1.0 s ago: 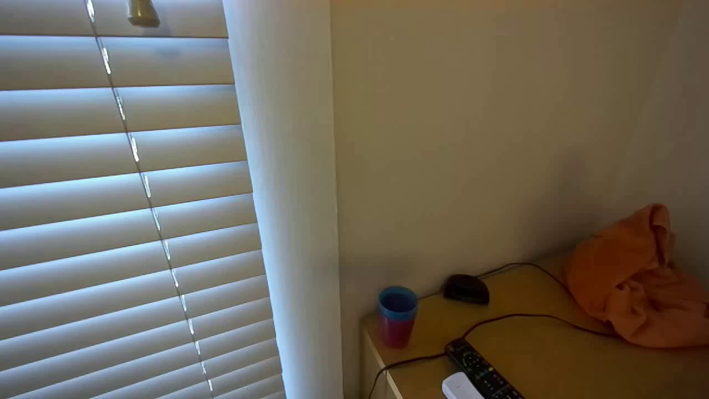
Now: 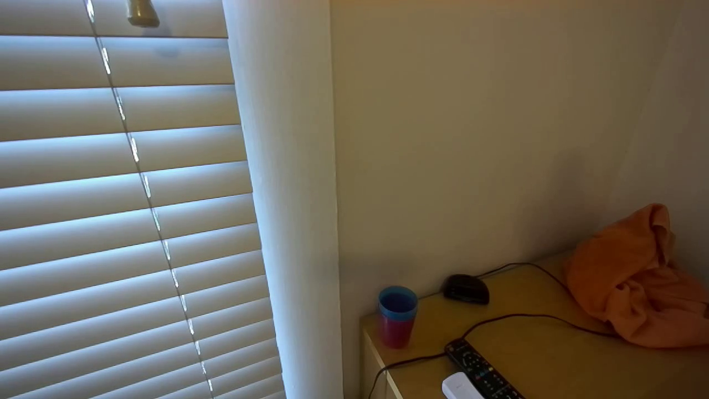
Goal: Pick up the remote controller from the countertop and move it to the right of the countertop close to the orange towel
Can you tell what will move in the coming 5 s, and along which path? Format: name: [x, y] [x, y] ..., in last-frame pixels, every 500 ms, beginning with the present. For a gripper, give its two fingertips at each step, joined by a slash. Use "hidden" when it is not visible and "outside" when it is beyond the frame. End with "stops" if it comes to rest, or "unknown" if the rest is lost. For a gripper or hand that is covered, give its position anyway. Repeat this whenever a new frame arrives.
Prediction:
gripper: outside outside outside/[683, 308] [613, 307]/[588, 329] [590, 292]/[558, 308] [527, 313]/[494, 331] [497, 331]/[465, 351] [488, 336]/[458, 356] [477, 342]/[448, 362] [470, 352]/[452, 366] [479, 352]/[461, 365]

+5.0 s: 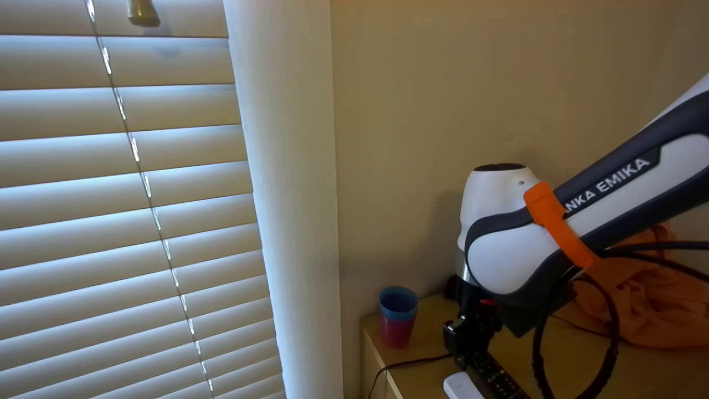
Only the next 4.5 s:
black remote control: [495, 377] [565, 357] [628, 344] [651, 332] [675, 320] [692, 311] [686, 317] [680, 323] stops
gripper: [479, 352]/[461, 365] [555, 312]/[533, 319] [623, 295]/[596, 299] [639, 292]/[610, 296] [675, 299]/[652, 311] [696, 263]/[682, 282] [662, 257]/[649, 286] [625, 269]/[598, 292] [605, 303]/[578, 323] [593, 289]/[572, 311]

